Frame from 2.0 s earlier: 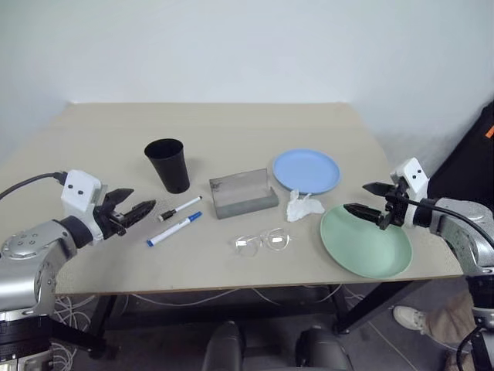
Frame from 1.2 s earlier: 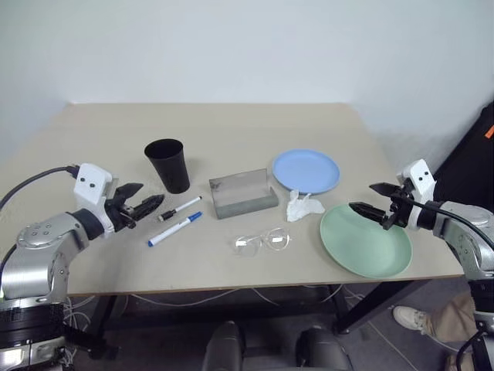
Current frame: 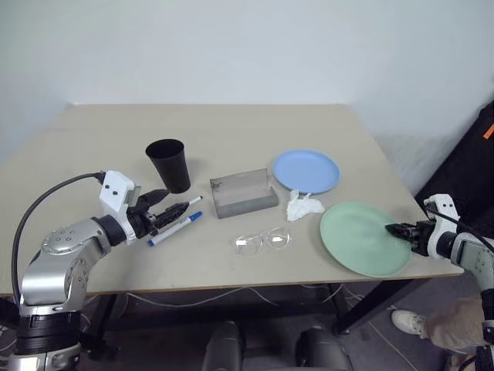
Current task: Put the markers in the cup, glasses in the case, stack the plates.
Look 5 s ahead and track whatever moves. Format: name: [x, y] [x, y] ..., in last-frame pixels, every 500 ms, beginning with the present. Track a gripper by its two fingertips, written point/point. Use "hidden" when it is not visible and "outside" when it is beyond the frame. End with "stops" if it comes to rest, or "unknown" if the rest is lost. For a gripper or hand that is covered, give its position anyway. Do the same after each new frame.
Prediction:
green plate: [366, 240] [357, 195] [318, 172] [304, 170] [298, 168] stops
crumpled white tissue: [303, 206] [301, 206] [301, 206] [299, 205] [299, 205] [299, 205] [299, 205] [298, 204] [292, 198] [279, 189] [290, 181]
left gripper: [170, 192]/[190, 203] [173, 192]/[192, 205] [178, 189]/[197, 201] [177, 191]/[196, 202] [177, 190]/[196, 201] [178, 190]/[196, 202] [177, 191]/[196, 202] [177, 192]/[195, 204] [176, 192]/[195, 203] [175, 192]/[194, 203] [182, 193]/[202, 204]
right gripper: [391, 233]/[385, 226] [385, 201]/[383, 196] [347, 175]/[346, 171] [328, 175]/[327, 171] [315, 175]/[311, 170] [308, 178]/[302, 177] [306, 199]/[288, 211] [296, 198]/[284, 212] [291, 199]/[287, 202] [282, 190]/[278, 194] [300, 157]/[286, 167]

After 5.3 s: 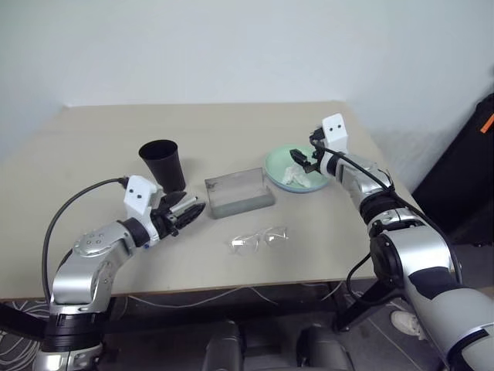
clear glasses: [258, 240] [258, 240] [260, 240] [261, 240] [261, 240] [260, 239] [259, 237] [259, 234] [260, 216] [248, 191] [242, 191]
left gripper: [187, 193]/[206, 204] [238, 191]/[251, 210] [262, 203]/[270, 227] [263, 215]/[270, 238] [261, 219]/[267, 241] [258, 223]/[264, 241] [258, 227]/[262, 236] [259, 226]/[261, 231] [261, 210]/[262, 214] [247, 185]/[249, 189] [241, 185]/[243, 189]
right gripper: [310, 137]/[290, 151] [333, 126]/[309, 144] [336, 150]/[318, 175] [340, 178]/[328, 208] [344, 186]/[333, 217] [344, 187]/[333, 217] [343, 187]/[331, 217] [343, 186]/[330, 215] [341, 184]/[329, 213] [338, 178]/[325, 208] [337, 177]/[324, 206]

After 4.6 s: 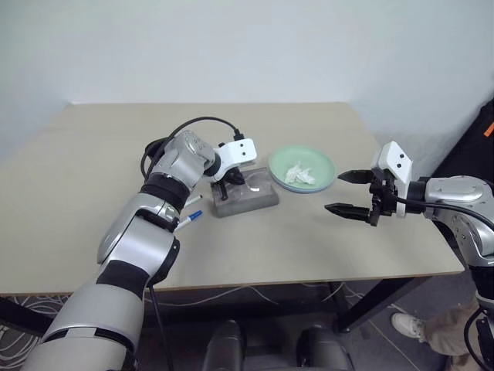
clear glasses: [244, 186] [242, 192] [244, 197] [246, 200] [246, 200] hidden hidden hidden hidden hidden hidden
grey glasses case: [242, 194] [242, 194] [244, 194] [245, 195] [245, 196] [250, 206] stops
left gripper: [243, 180]/[245, 184] [241, 186]/[243, 190] [247, 167]/[252, 182] [247, 148]/[255, 167] [232, 155]/[238, 174] [243, 174]/[249, 194] [237, 187]/[245, 208] [214, 194]/[225, 216] [191, 201]/[204, 224] [186, 210]/[198, 233] [188, 222]/[194, 232]
right gripper: [337, 177]/[324, 206] [337, 177]/[323, 206] [335, 178]/[321, 207] [333, 179]/[320, 208] [331, 179]/[319, 209] [330, 180]/[318, 209] [327, 181]/[314, 210] [322, 182]/[311, 211] [318, 184]/[308, 213] stops

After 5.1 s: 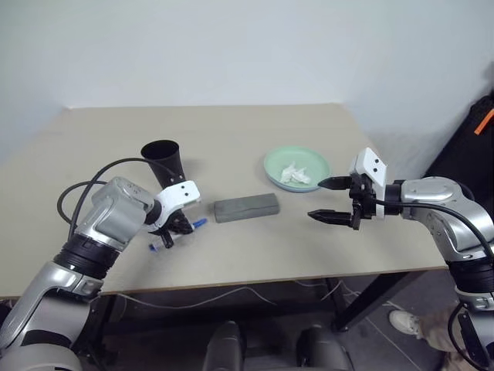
green plate: [297, 167] [297, 165] [283, 166] [288, 166] stops
crumpled white tissue: [295, 175] [295, 172] [281, 174] [286, 174] stops
grey glasses case: [247, 208] [248, 204] [235, 209] stops
blue-capped marker: [178, 234] [206, 189] [181, 104] [152, 113] [156, 161] hidden hidden [160, 169] [160, 169] [160, 169] hidden
black-capped marker: [178, 210] [181, 205] [164, 213] [168, 212] [168, 212] [168, 212] [168, 212] [167, 212] [168, 213] [182, 199] [186, 142]
left gripper: [188, 225]/[193, 231] [215, 179]/[218, 184] [188, 94]/[188, 99] [154, 102]/[158, 104] [142, 117]/[164, 124] [154, 146]/[180, 158] [174, 181]/[193, 199] [171, 193]/[188, 212] [177, 204]/[182, 211] [191, 191]/[193, 195] [190, 132]/[193, 135]

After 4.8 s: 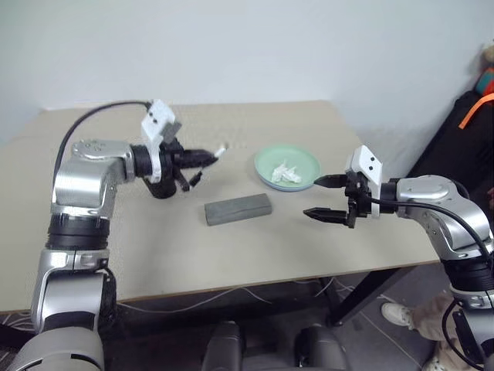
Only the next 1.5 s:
black-capped marker: [208, 165] [153, 106] [154, 134] [154, 162]
left gripper: [215, 156]/[217, 160] [153, 95]/[158, 97] [144, 112]/[159, 116] [135, 130]/[159, 135]
right gripper: [313, 182]/[303, 212] [314, 179]/[303, 209] [318, 171]/[306, 200] [321, 163]/[308, 191]

